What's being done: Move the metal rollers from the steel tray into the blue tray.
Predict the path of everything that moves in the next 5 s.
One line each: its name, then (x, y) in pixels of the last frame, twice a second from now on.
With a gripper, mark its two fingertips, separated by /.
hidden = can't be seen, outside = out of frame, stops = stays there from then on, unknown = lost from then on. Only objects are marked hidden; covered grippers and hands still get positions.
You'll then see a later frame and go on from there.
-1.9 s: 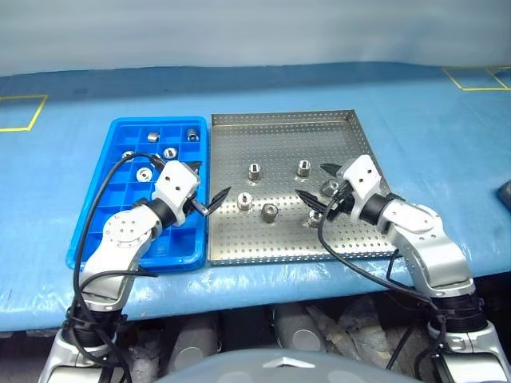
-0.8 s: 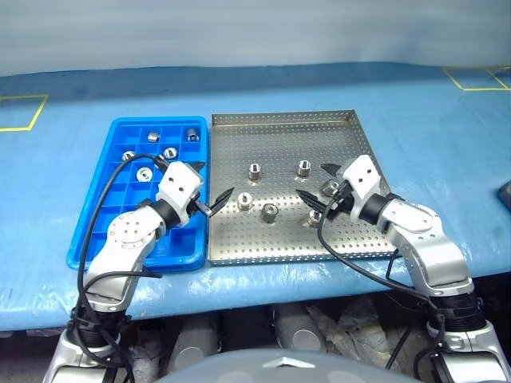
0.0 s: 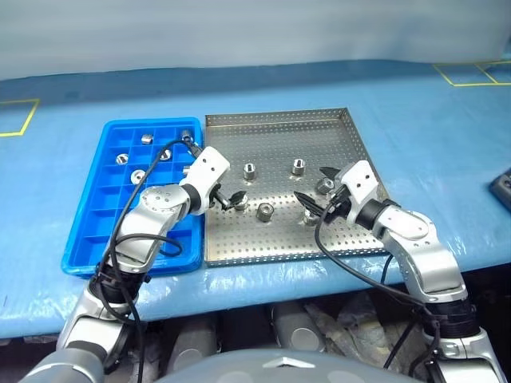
metal roller: (240, 202) (232, 202) (228, 202) (225, 200) (224, 199) (223, 199) (220, 187) (140, 173) (126, 175) hidden hidden
metal roller: (250, 172) (242, 172) (237, 172) (234, 172) (234, 172) (234, 172) (234, 172) (250, 172) (272, 173) (271, 173) (267, 172)
metal roller: (265, 211) (258, 211) (254, 211) (252, 211) (252, 211) (252, 211) (252, 211) (266, 212) (282, 214) stops
metal roller: (299, 167) (290, 165) (285, 164) (282, 164) (281, 164) (281, 164) (281, 164) (299, 168) (322, 174) (322, 173) (318, 172)
metal roller: (324, 186) (317, 184) (311, 182) (309, 181) (308, 180) (308, 180) (308, 180) hidden (350, 197) (348, 196) (344, 194)
metal roller: (311, 216) (304, 214) (299, 212) (297, 212) (297, 211) (297, 211) (297, 211) hidden hidden hidden hidden
left gripper: (221, 170)/(246, 191) (220, 179)/(244, 199) (215, 188)/(232, 207) (217, 190)/(236, 209) (217, 193)/(231, 206) (217, 193)/(229, 204) (212, 181)/(227, 192) (133, 168)/(151, 179) (120, 173)/(138, 180) (149, 157)/(176, 167) (185, 136)/(222, 151)
right gripper: (319, 168)/(294, 191) (321, 172)/(295, 193) (323, 172)/(295, 192) (322, 170)/(294, 191) (322, 168)/(294, 189) (323, 167)/(294, 188) (317, 166)/(289, 189) (272, 177)/(255, 210) (253, 186)/(241, 224) (257, 183)/(245, 220) (264, 177)/(251, 212)

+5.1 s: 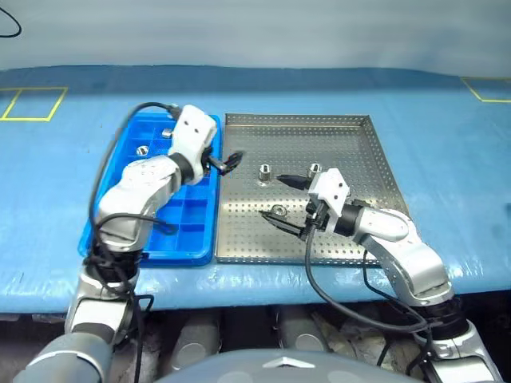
metal roller: hidden (93, 208) (77, 219) (81, 216) (83, 215) (83, 215) hidden hidden hidden (112, 196) (95, 207)
metal roller: (265, 172) (237, 172) hidden (228, 174) (234, 175) (235, 174) (250, 175) (266, 177) (278, 178) (259, 176) (244, 176)
metal roller: (279, 213) (254, 211) (243, 211) (245, 211) (246, 211) (246, 211) (260, 212) (274, 213) (285, 215) (267, 212) (255, 211)
metal roller: (315, 172) (285, 164) (270, 163) (274, 163) (275, 163) (275, 163) (292, 166) (309, 170) hidden (301, 168) (286, 165)
metal roller: hidden (312, 182) (297, 178) (300, 179) (301, 179) (301, 179) (318, 185) (335, 191) (348, 195) hidden (312, 182)
metal roller: hidden (300, 212) (288, 208) (291, 209) (292, 209) (292, 209) (306, 215) (319, 222) (329, 226) (314, 216) (301, 212)
left gripper: (209, 136)/(244, 152) (228, 156)/(255, 168) (223, 161)/(247, 174) (224, 166)/(245, 178) (229, 170)/(245, 177) (232, 168)/(247, 172) (203, 170)/(223, 176) (175, 171)/(199, 180) (188, 165)/(208, 180) (230, 147)/(256, 160) (236, 165)/(261, 179)
right gripper: (276, 177)/(259, 211) (298, 180)/(274, 210) (299, 179)/(275, 207) (298, 178)/(273, 207) (298, 178)/(274, 207) (296, 174)/(272, 205) (287, 175)/(265, 206) (277, 175)/(259, 207) (273, 177)/(255, 209) (295, 178)/(271, 207) (299, 177)/(276, 206)

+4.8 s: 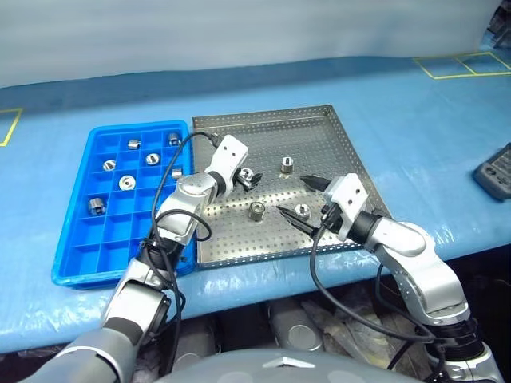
metal roller: (97, 206) (92, 210) (93, 209) (93, 208) (93, 208) (103, 202) (119, 193) (139, 182) (142, 181) hidden (113, 196)
metal roller: (246, 176) (242, 176) (243, 176) (244, 176) (243, 176) (210, 181) (157, 189) (113, 213) (120, 226) hidden (100, 247)
metal roller: (256, 211) (252, 211) (253, 211) (253, 211) (253, 211) (260, 211) (272, 212) (285, 215) (287, 216) (287, 215) (273, 214)
metal roller: (287, 165) (283, 164) (283, 164) (283, 164) (283, 164) (292, 166) (307, 170) (325, 175) (328, 177) (327, 177) (309, 172)
metal roller: (314, 183) (309, 181) (310, 181) (310, 181) (310, 181) (318, 184) (333, 190) (351, 197) (353, 200) (353, 200) (335, 193)
metal roller: (303, 212) (299, 211) (299, 211) (299, 211) (299, 211) hidden hidden hidden hidden (333, 230) (320, 222)
left gripper: (236, 160)/(263, 174) (236, 172)/(259, 186) (237, 172)/(257, 184) (238, 172)/(254, 181) (237, 172)/(252, 181) (203, 177)/(221, 185) (147, 185)/(171, 192) (102, 209)/(129, 213) (107, 217)/(134, 217) (175, 169)/(209, 182) (231, 171)/(258, 195)
right gripper: (299, 177)/(276, 207) (299, 176)/(275, 205) (299, 176)/(275, 205) (299, 176)/(275, 205) (297, 175)/(274, 205) (286, 179)/(266, 210) (269, 185)/(253, 219) (252, 194)/(241, 231) (248, 198)/(238, 236) (268, 186)/(253, 221) (293, 188)/(274, 219)

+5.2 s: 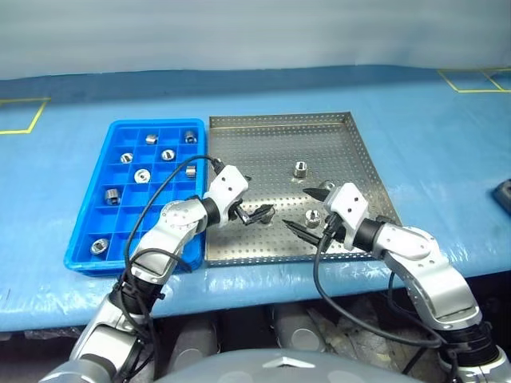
metal roller: (113, 196) (106, 200) (106, 200) (110, 198) (114, 195) hidden hidden hidden (129, 188) (122, 192) (120, 193)
metal roller: (100, 247) (93, 252) (93, 252) hidden hidden hidden hidden hidden (112, 236) (107, 241) (105, 243)
metal roller: (266, 214) (261, 213) (261, 213) (225, 199) (189, 185) (148, 183) (150, 200) (147, 208) hidden (143, 217) (141, 218)
metal roller: (300, 169) (295, 168) (295, 168) (298, 168) (302, 169) (311, 172) (318, 174) (317, 174) (315, 173) (309, 171) (307, 171)
metal roller: (327, 189) (321, 187) (321, 187) (325, 188) (329, 190) (339, 193) (344, 195) (344, 195) hidden hidden hidden
metal roller: (313, 219) (307, 216) (307, 216) hidden hidden hidden hidden hidden (325, 223) (320, 221) (319, 220)
left gripper: (251, 179)/(274, 205) (248, 192)/(270, 211) (252, 209)/(266, 221) (216, 195)/(233, 206) (181, 182)/(200, 191) (141, 180)/(161, 186) (143, 197)/(161, 204) (155, 193)/(183, 202) (228, 167)/(254, 190) (243, 180)/(265, 207) (240, 181)/(262, 207)
right gripper: (303, 190)/(283, 220) (301, 190)/(280, 219) (299, 190)/(278, 220) (290, 190)/(270, 222) (280, 191)/(262, 224) (271, 191)/(256, 226) (270, 190)/(255, 225) (282, 182)/(264, 213) (328, 155)/(298, 171) (325, 163)/(301, 176) (310, 163)/(290, 173)

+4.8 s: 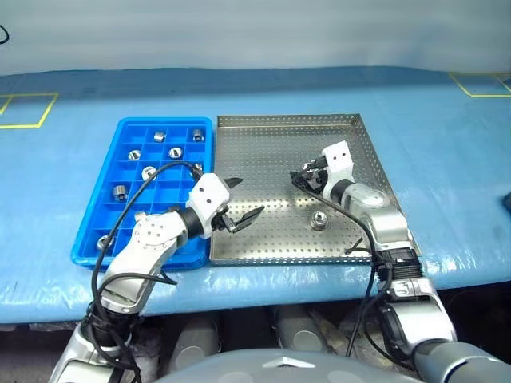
metal roller: (120, 192) (119, 193) (122, 191) (132, 185) (142, 179) (144, 178) (145, 178) (131, 184) (110, 196) (105, 199) (106, 199)
metal roller: (105, 243) (105, 243) (107, 241) (112, 237) hidden hidden hidden (105, 238) (95, 247) (92, 251) (92, 250)
metal roller: (141, 218) (141, 218) (141, 218) hidden (160, 206) (160, 206) (161, 205) hidden (125, 226) (128, 223) (128, 223)
metal roller: (308, 171) (305, 172) (275, 168) (215, 170) (186, 183) (189, 184) (193, 185) (180, 189) (160, 196) stops
metal roller: hidden hidden hidden (348, 193) (357, 201) (359, 202) (362, 204) hidden (315, 183) (323, 181) (325, 181)
metal roller: (319, 220) (319, 220) (319, 220) hidden (338, 230) (338, 231) (338, 232) (327, 227) (310, 219) stops
left gripper: (243, 180)/(264, 207) (236, 183)/(259, 208) (210, 188)/(236, 210) (167, 196)/(196, 215) (145, 202)/(179, 218) (150, 198)/(185, 214) (156, 193)/(192, 210) (194, 176)/(225, 196) (228, 167)/(254, 191) (227, 174)/(252, 198) (226, 174)/(250, 197)
right gripper: (311, 162)/(290, 172) (307, 164)/(289, 174) (274, 161)/(260, 172) (212, 162)/(199, 177) (183, 172)/(170, 190) (187, 159)/(172, 179) (191, 146)/(173, 167) (266, 144)/(244, 164) (330, 157)/(305, 170) (331, 164)/(307, 173) (329, 170)/(310, 180)

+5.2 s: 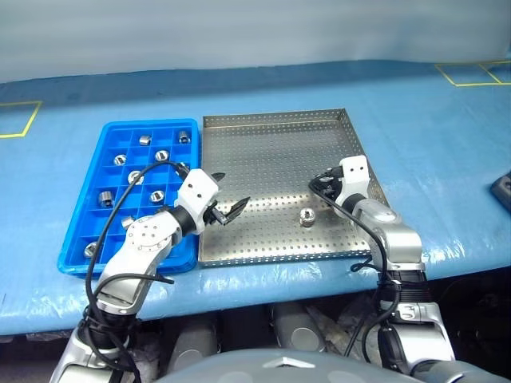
metal roller: (106, 199) (107, 198) (129, 184) (135, 182) (137, 181) (131, 183) (118, 191) (105, 199) stops
metal roller: (129, 223) hidden (148, 211) (153, 208) (155, 207) (150, 210) (139, 217) (128, 223) stops
metal roller: (157, 196) hidden (178, 188) (183, 187) (184, 186) (179, 188) (168, 193) (157, 198) stops
metal roller: (326, 181) (287, 168) (215, 201) (198, 209) (196, 205) (199, 201) (189, 205) (179, 209) hidden (180, 220) (180, 220)
metal roller: (307, 217) (307, 217) hidden hidden (332, 228) hidden hidden (307, 217) (305, 216) stops
left gripper: (225, 174)/(250, 197) (176, 184)/(204, 205) (124, 207)/(160, 225) (129, 220)/(166, 235) (137, 215)/(173, 230) (155, 204)/(188, 221) (199, 188)/(227, 210) (244, 173)/(267, 199) (250, 184)/(272, 211) (253, 193)/(274, 221) (247, 196)/(269, 222)
right gripper: (328, 172)/(311, 183) (291, 160)/(275, 171) (216, 192)/(205, 211) (200, 200)/(190, 218) (199, 197)/(188, 214) (211, 191)/(201, 209) (253, 189)/(239, 207) (295, 187)/(277, 204) (302, 197)/(285, 213) (310, 208)/(294, 223) (309, 208)/(294, 221)

